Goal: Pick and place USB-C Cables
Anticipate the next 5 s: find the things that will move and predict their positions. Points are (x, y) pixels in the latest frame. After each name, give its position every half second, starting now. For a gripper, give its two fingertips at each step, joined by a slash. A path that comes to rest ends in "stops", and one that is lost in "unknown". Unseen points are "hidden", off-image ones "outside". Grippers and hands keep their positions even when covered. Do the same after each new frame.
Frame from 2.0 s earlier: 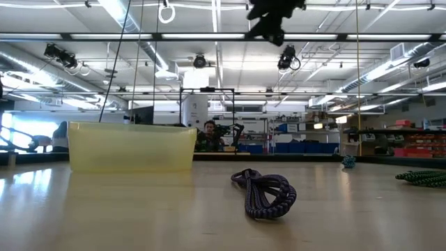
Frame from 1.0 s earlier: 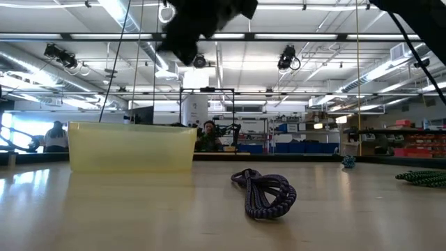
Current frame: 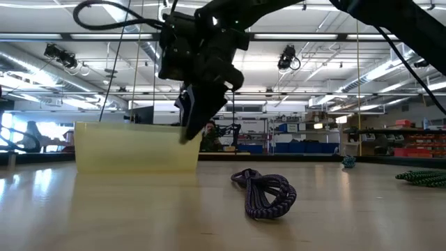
translucent yellow plastic bin: (137, 148) (166, 145) (190, 144) (203, 146) (216, 148) (224, 149) (224, 149) (224, 150) (229, 150) (233, 150) (236, 149)
robot's right gripper: (188, 138)/(182, 142) (227, 144)/(226, 144) (266, 133)/(266, 134) (272, 135)/(268, 137) (281, 122)/(272, 128) (259, 120)/(252, 125) (239, 132)/(234, 135) (244, 155)/(243, 155) (244, 160)/(244, 160) (256, 154)/(256, 154) (245, 123)/(243, 126)

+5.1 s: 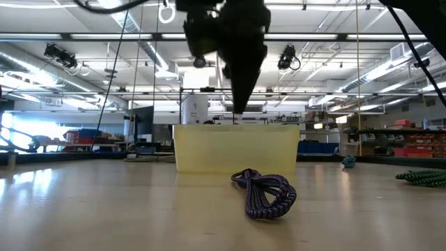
tan bundled cable: (153, 159) (153, 159) (153, 159) (153, 159) (153, 159) (153, 159) (153, 159) (153, 159) (177, 133) (207, 102) (231, 76)
robot's left gripper: outside outside (126, 31)/(129, 31) (173, 73)/(177, 70) (160, 117)/(159, 118) (160, 139)/(157, 138) (163, 150)/(159, 151) (158, 160)/(154, 160) (152, 160)/(152, 159) (192, 105)/(192, 105) (233, 91)/(232, 91)
robot's right gripper: (241, 107)/(241, 111) (266, 47)/(269, 51) outside outside outside outside outside outside outside outside outside

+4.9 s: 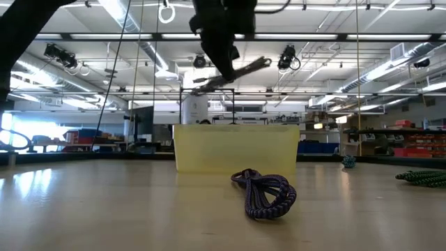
robot's left gripper: (229, 80)/(229, 80) (231, 136)/(230, 136) (233, 136)/(233, 136) (233, 143)/(233, 143) (226, 157)/(226, 157) (219, 129)/(219, 125) (211, 41)/(214, 35) outside (180, 2)/outside stops
robot's right gripper: outside outside outside outside outside outside outside (351, 30)/(353, 40) outside outside/(432, 156) outside

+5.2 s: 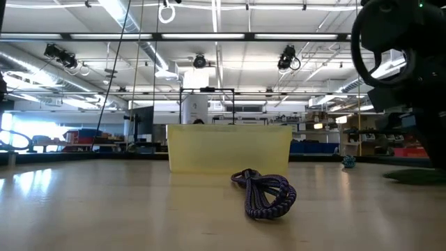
green braided cable: (425, 177) (379, 116) (270, 45) (228, 106) hidden hidden hidden hidden hidden hidden hidden
robot's left gripper: (179, 2)/outside (179, 3)/outside (175, 5)/outside (171, 7)/(175, 1) (171, 7)/(175, 1) (171, 7)/(175, 1) (171, 7)/(175, 1) (172, 6)/(176, 1) (172, 6)/(176, 1) (172, 6)/(176, 1) (140, 2)/outside
robot's right gripper: outside (401, 101)/(398, 102) (267, 47)/(267, 48) (234, 112)/(234, 113) (233, 151)/(233, 152) (236, 154)/(236, 154) (236, 152)/(235, 153) (237, 112)/(237, 116) (238, 59)/(242, 64) (251, 45)/(257, 49) (285, 44)/(289, 48)

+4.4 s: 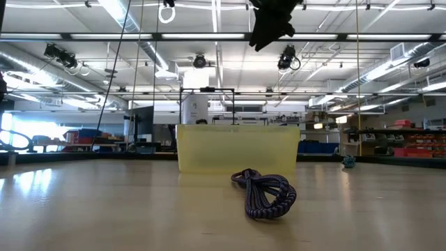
robot's left gripper: (172, 6)/(176, 1) (156, 6)/(158, 0) (91, 42)/(95, 32) (96, 75)/(96, 66) (95, 72)/(93, 62) (93, 70)/(89, 58) (93, 70)/(89, 59) (93, 70)/(89, 59) (95, 74)/(97, 62) (86, 84)/(87, 74) (90, 80)/(91, 69)
robot's right gripper: (250, 45)/(255, 49) (268, 46)/(273, 50) (313, 10)/(317, 14) outside outside outside outside (247, 20)/(254, 26) (208, 41)/(214, 49) outside/(200, 12) (243, 42)/(248, 50)

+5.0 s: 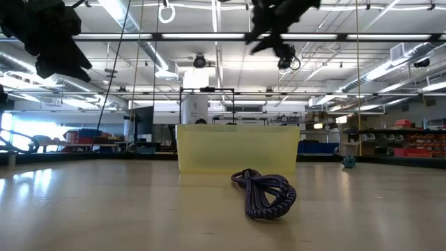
translucent yellow plastic bin: (238, 149) (238, 149) (238, 149) (238, 149) (238, 149) (238, 149) (238, 149) (238, 149) (238, 149) (238, 149) (247, 149)
teal braided cable: (348, 162) (348, 162) (348, 162) (348, 162) (348, 162) (342, 161) (292, 81) (252, 65) (225, 104) hidden hidden
robot's left gripper: (90, 80)/(91, 69) (96, 74)/(98, 64) (97, 73)/(98, 63) (97, 74)/(98, 64) (97, 74)/(98, 64) (97, 74)/(98, 64) (96, 74)/(98, 64) (96, 74)/(98, 63) (96, 75)/(98, 64) (94, 77)/(96, 67) (94, 77)/(96, 67)
robot's right gripper: (243, 42)/(248, 50) (321, 61)/(330, 61) (357, 112)/(371, 108) (338, 147)/(353, 147) (339, 160)/(355, 161) (342, 167)/(345, 167) (275, 86)/(277, 87) (267, 51)/(267, 52) (237, 106)/(236, 107) (248, 146)/(247, 146) (248, 161)/(247, 161)

